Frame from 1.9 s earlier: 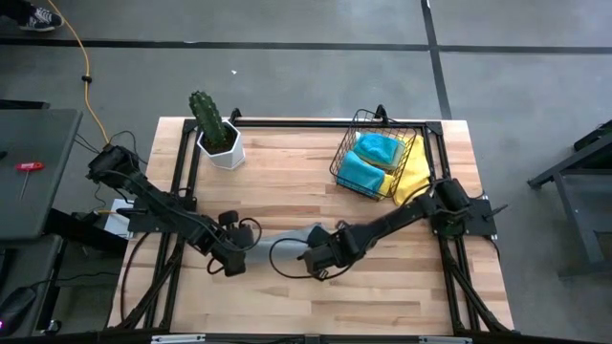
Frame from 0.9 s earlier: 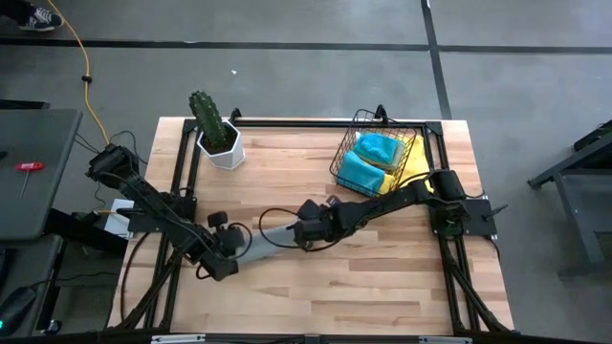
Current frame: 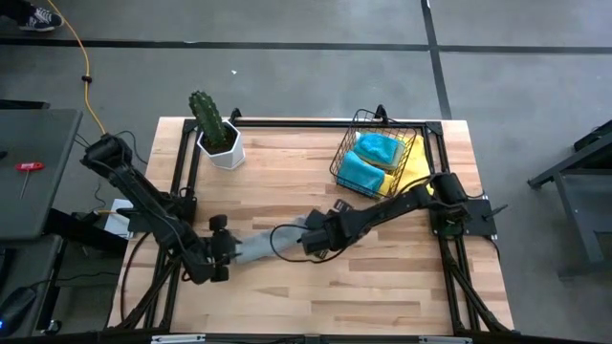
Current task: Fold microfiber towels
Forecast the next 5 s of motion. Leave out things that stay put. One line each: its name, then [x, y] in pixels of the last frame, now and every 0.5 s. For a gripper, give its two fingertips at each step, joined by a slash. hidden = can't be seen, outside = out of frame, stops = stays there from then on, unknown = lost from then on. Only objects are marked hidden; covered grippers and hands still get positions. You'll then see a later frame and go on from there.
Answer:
grey microfiber towel: [271, 240] [272, 240] [271, 241] [276, 239] [287, 238] [292, 240] [286, 242] [277, 242] [271, 242] stops
robot's left gripper: [241, 242]/[242, 251] [241, 240]/[241, 249] [239, 244]/[239, 253] [231, 252]/[230, 261] [236, 249]/[236, 258] [259, 249]/[259, 252] [261, 243]/[261, 244] stops
robot's right gripper: [321, 228]/[326, 220] [312, 222]/[319, 215] [313, 230]/[320, 223] [314, 231]/[317, 228] [342, 226]/[342, 226] [339, 237]/[339, 237] [324, 244]/[324, 244] [289, 243]/[289, 243] [273, 244]/[273, 244] [269, 242]/[269, 242] [263, 243]/[270, 235]

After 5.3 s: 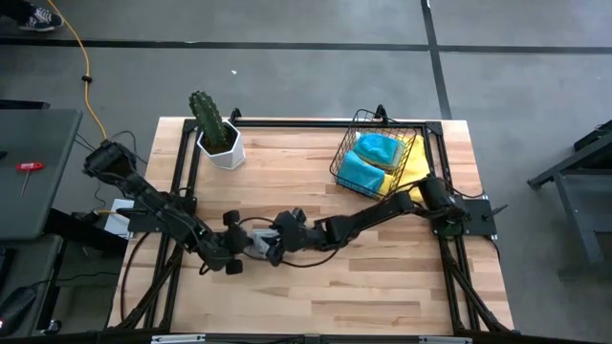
robot's left gripper: [255, 242]/[255, 242] [254, 238]/[254, 238] [256, 259]/[256, 262] [266, 253]/[263, 268] [267, 242]/[265, 258] [266, 244]/[266, 245] [265, 237]/[265, 237] [261, 247]/[261, 248] [260, 246]/[259, 251] [258, 251]/[254, 263] [259, 231]/[259, 242]
robot's right gripper: [262, 238]/[269, 228] [270, 242]/[276, 231] [279, 239]/[285, 227] stops

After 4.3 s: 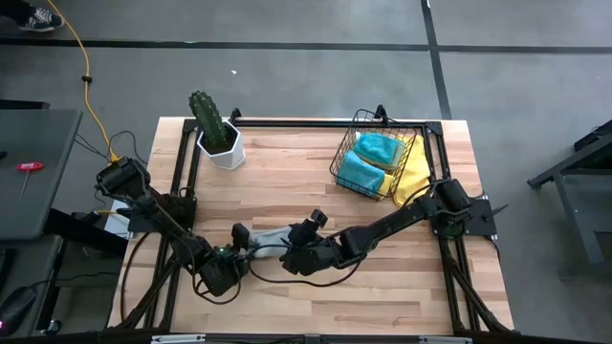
robot's left gripper: [260, 244]/[257, 254] [261, 240]/[259, 251] [257, 238]/[256, 249] [254, 238]/[255, 250] [263, 236]/[263, 249] [260, 231]/[260, 243] [256, 226]/[257, 238] stops
robot's right gripper: [281, 238]/[289, 226] [282, 238]/[289, 226] [283, 239]/[291, 227] [284, 239]/[291, 227] [284, 239]/[291, 227] [284, 239]/[291, 227] [288, 235]/[296, 225] [301, 232]/[309, 223] [305, 248]/[313, 241] [289, 238]/[297, 236] [287, 234]/[296, 233]

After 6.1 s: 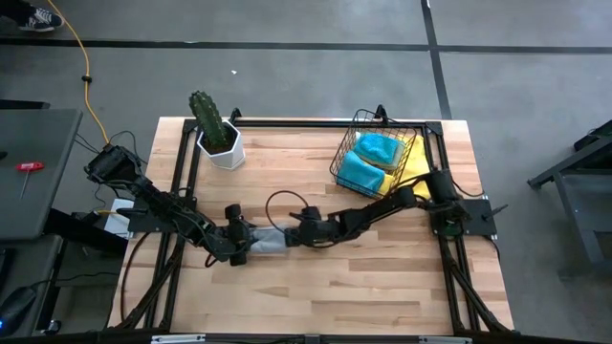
grey microfiber towel: [268, 240] [268, 240] [269, 240] [271, 239] [280, 232] [311, 171] [341, 128] [360, 128] [370, 136] [376, 142] [376, 143]
robot's left gripper: [256, 228]/[257, 240] [256, 228]/[257, 240] [256, 228]/[257, 240] [259, 231]/[259, 244] [252, 232]/[252, 246] [237, 211]/[237, 227] [239, 219]/[238, 234] stops
robot's right gripper: [286, 238]/[295, 237] [287, 236]/[296, 234] [281, 241]/[291, 239] [289, 239]/[289, 239] [301, 229]/[301, 229] [308, 171]/[308, 171] [339, 125]/[339, 125] [382, 136]/[382, 136] [390, 148]/[390, 148] [389, 143]/[398, 143] [378, 184]/[390, 177]

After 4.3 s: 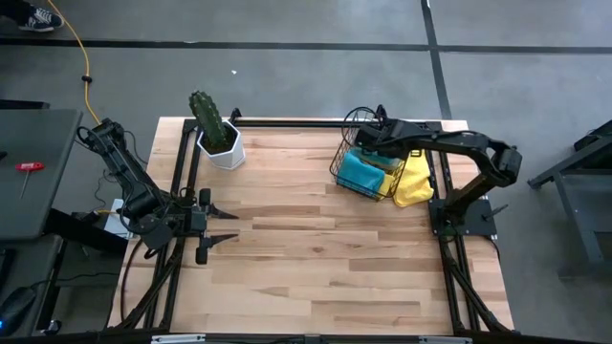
yellow microfiber towel: [412, 172] [412, 172] [412, 172] [412, 172] [412, 172] [411, 174] [401, 201] [369, 227] [325, 224] [300, 222] [301, 223]
robot's left gripper: [239, 219]/[238, 234] [239, 219]/[238, 234] [239, 219]/[238, 234] [239, 219]/[238, 234] [239, 219]/[238, 234] [239, 219]/[238, 234] [239, 219]/[238, 235] [239, 223]/[238, 239] [239, 224]/[237, 239] [237, 231]/[235, 246] [252, 246]/[249, 258]
robot's right gripper: [388, 147]/[392, 147] [384, 152]/[397, 147] [391, 234]/[401, 225] [408, 214]/[409, 214] [408, 202]/[408, 202] [399, 202]/[399, 202] [390, 246]/[390, 246] [333, 262]/[333, 262] [264, 239]/[264, 239] [266, 232]/[266, 232] [316, 226]/[316, 226]

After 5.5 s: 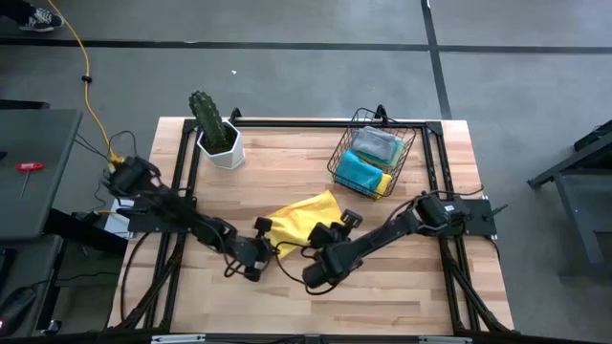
yellow microfiber towel: [302, 224] [289, 235] [276, 247] [266, 256] [269, 255] [269, 255] [268, 255] [268, 254] [270, 252] stops
robot's left gripper: [280, 252]/[279, 253] [268, 267]/[268, 267] [234, 271]/[234, 271] [232, 264]/[232, 264] [229, 267]/[229, 267] [228, 266]/[228, 266] [229, 266]/[229, 266] [229, 266]/[229, 266] [230, 265]/[230, 265] [233, 259]/[233, 259] [231, 251]/[231, 251]
robot's right gripper: [333, 222]/[333, 222] [334, 233]/[334, 233] [303, 232]/[303, 232] [301, 253]/[301, 253] [313, 248]/[313, 248] [314, 240]/[314, 240] [300, 237]/[300, 237] [311, 229]/[311, 229] [313, 224]/[313, 224] [322, 226]/[322, 226] [313, 257]/[313, 257]

